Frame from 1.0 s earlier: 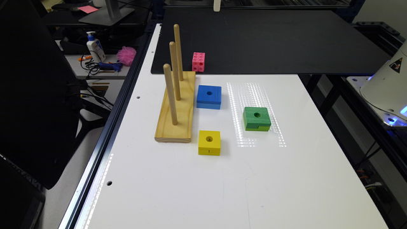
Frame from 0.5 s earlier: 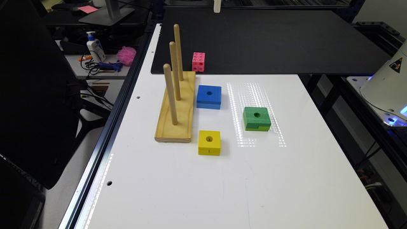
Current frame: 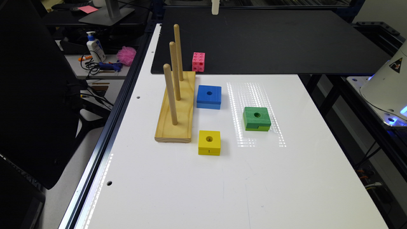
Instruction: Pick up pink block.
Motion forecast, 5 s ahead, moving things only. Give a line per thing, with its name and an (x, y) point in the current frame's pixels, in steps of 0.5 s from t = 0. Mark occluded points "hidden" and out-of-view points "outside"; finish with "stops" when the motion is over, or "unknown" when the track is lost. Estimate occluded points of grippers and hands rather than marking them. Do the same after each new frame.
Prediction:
gripper: (214, 5) (212, 5) (206, 6) (204, 24) (201, 27) (200, 41) (200, 51) (198, 54) (199, 61) (199, 63) (200, 65)

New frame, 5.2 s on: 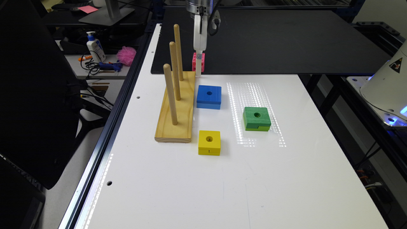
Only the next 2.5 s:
pink block: (198, 62) (199, 62) (199, 62) (199, 58) (199, 47) (200, 33)
gripper: (200, 65) (200, 65) (200, 65) (199, 60) (199, 48) (200, 34)

